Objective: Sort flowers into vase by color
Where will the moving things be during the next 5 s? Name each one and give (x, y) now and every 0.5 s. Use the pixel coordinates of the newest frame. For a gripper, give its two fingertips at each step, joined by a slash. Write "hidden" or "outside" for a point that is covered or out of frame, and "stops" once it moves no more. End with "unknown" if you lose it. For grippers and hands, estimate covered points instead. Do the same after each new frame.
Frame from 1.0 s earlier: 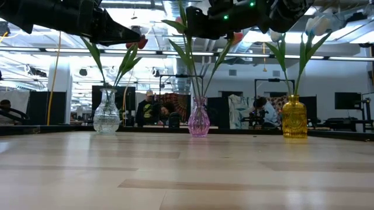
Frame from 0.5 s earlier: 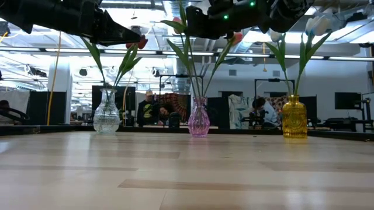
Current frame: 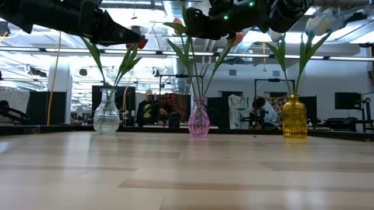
pink tulip: (188, 44) (189, 52) (190, 62) stops
robot's left gripper: (140, 40)/(140, 39) (140, 40)/(140, 39) (140, 40)/(140, 39) (140, 40)/(140, 38) (132, 22)/(132, 19) (110, 26)/(110, 26) (108, 38)/(108, 38) (106, 52)/(106, 52) (101, 55)/(101, 55) stops
robot's right gripper: (188, 33)/(190, 33) (186, 33)/(193, 34) (184, 30)/(190, 31) (198, 23)/(205, 23) outside (258, 18)/(258, 18) (268, 61)/(268, 61) (276, 65)/(276, 65) (280, 65)/(280, 65) (279, 81)/(279, 81) (279, 84)/(279, 84)

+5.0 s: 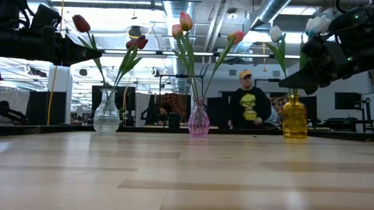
robot's left gripper: (101, 55)/(101, 55) (101, 55)/(101, 55) (101, 55)/(101, 55) (101, 55)/(101, 55) (101, 55)/(101, 55) (100, 53)/(100, 53) (95, 48)/(95, 48) (98, 53)/(98, 53) stops
robot's right gripper: (279, 84)/(279, 84) (283, 90)/(283, 90) (288, 95)/(288, 95) (293, 73)/(293, 73) (288, 54)/(288, 55) (287, 65)/(287, 65) stops

